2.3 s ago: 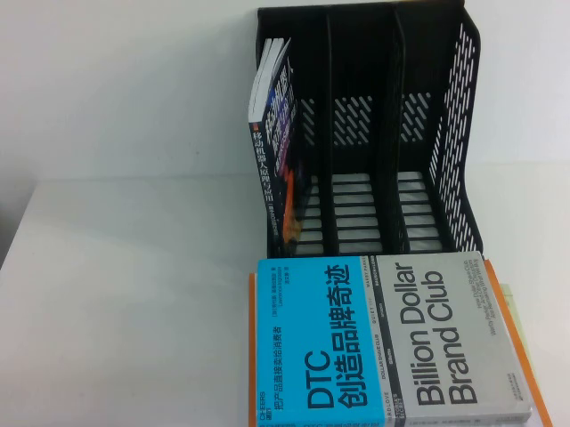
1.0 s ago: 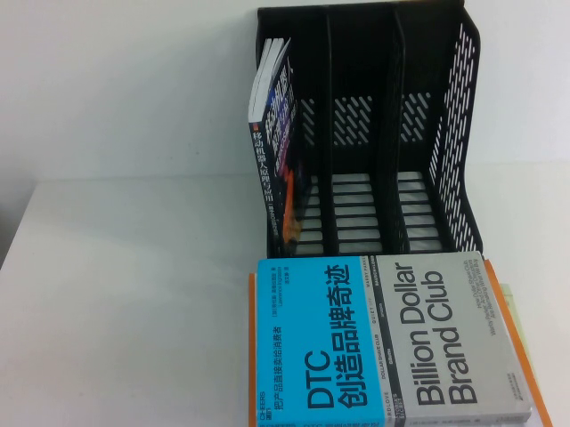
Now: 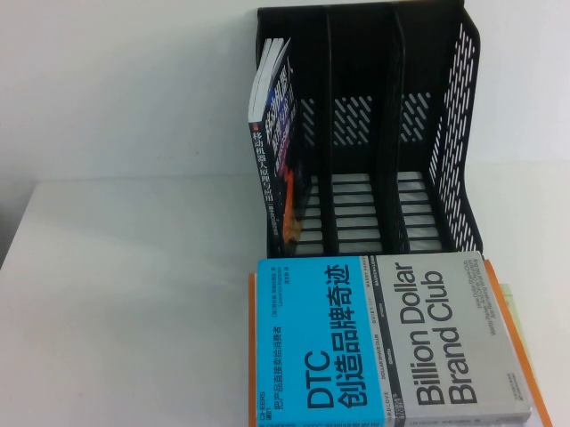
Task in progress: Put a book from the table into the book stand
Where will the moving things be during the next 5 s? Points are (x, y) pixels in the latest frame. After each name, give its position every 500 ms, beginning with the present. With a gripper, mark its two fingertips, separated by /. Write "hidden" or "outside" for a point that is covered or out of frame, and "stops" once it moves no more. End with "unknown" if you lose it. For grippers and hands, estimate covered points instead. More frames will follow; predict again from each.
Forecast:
blue and grey Billion Dollar Brand Club book: (383, 341) (383, 341) (383, 341) (383, 341) (375, 341) (365, 341) (354, 342) (340, 342) (329, 341) (318, 341) (307, 342)
robot's left gripper: outside (52, 335)/(52, 335) (121, 358)/(121, 358) (153, 336)/(153, 336) (187, 362)/(187, 362) (200, 359)/(200, 359) (222, 370)/(235, 346) (213, 356)/(221, 332) (191, 355)/(201, 326) (183, 346)/(195, 312) (211, 355)/(223, 319)
robot's right gripper: outside outside outside (517, 347)/(518, 347) (503, 340)/(503, 340) (499, 328)/(499, 328) (483, 328)/(483, 328) (474, 330)/(475, 330) (446, 337)/(446, 337) stops

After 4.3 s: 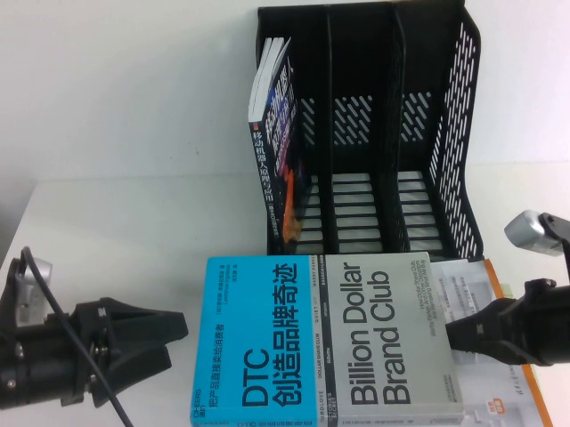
blue and grey Billion Dollar Brand Club book: (322, 341) (312, 342) (301, 342) (289, 343) (289, 342) (266, 294) (250, 203) (239, 94) (287, 81) (308, 99) (316, 106)
robot's left gripper: (181, 356)/(193, 327) (190, 354)/(202, 315) (226, 356)/(238, 321) (239, 371)/(250, 350) (248, 363)/(253, 352) (232, 296)/(239, 289) (217, 225)/(225, 217) (204, 58)/(213, 45) (296, 32)/(312, 23) (283, 83)/(299, 76) (325, 79)/(342, 72)
robot's right gripper: (445, 336)/(445, 336) (444, 336)/(444, 336) (425, 343)/(425, 343) (411, 340)/(412, 340) (413, 342)/(413, 342) (455, 284)/(455, 284) (506, 227)/(506, 227) outside outside outside (558, 268)/(559, 268)

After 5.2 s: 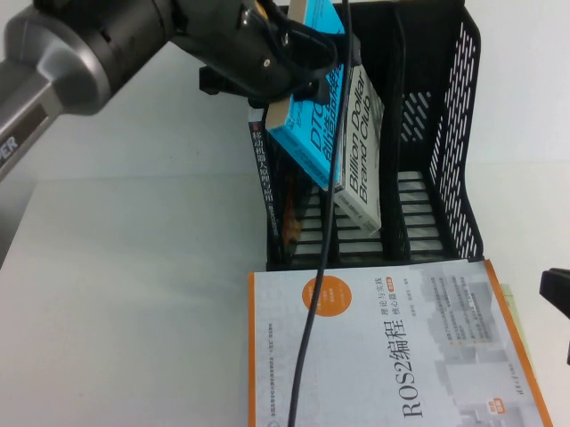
blue and grey Billion Dollar Brand Club book: (328, 114) (332, 125) (338, 134) (344, 146) (346, 152) stops
robot's left gripper: (334, 101)/(352, 97) (338, 123)/(355, 119) (348, 141)/(365, 137) (351, 131)/(378, 125) (350, 105)/(378, 102) outside outside (57, 180)/(57, 180) (116, 224)/(117, 224) (116, 218)/(116, 218) (116, 218)/(116, 218)
robot's right gripper: (542, 279)/(542, 279) (532, 284)/(532, 284) (530, 286)/(530, 286) (523, 291)/(523, 291) (523, 291)/(523, 291) (510, 301)/(510, 301) outside outside outside outside outside

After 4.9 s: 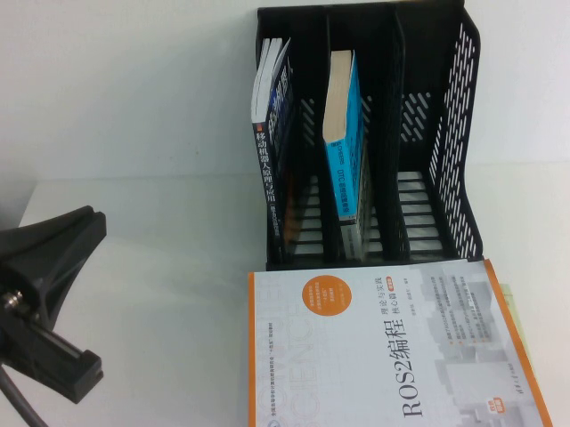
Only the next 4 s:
robot's left gripper: (116, 218)/(116, 218) (113, 218)/(113, 219) outside outside outside outside outside stops

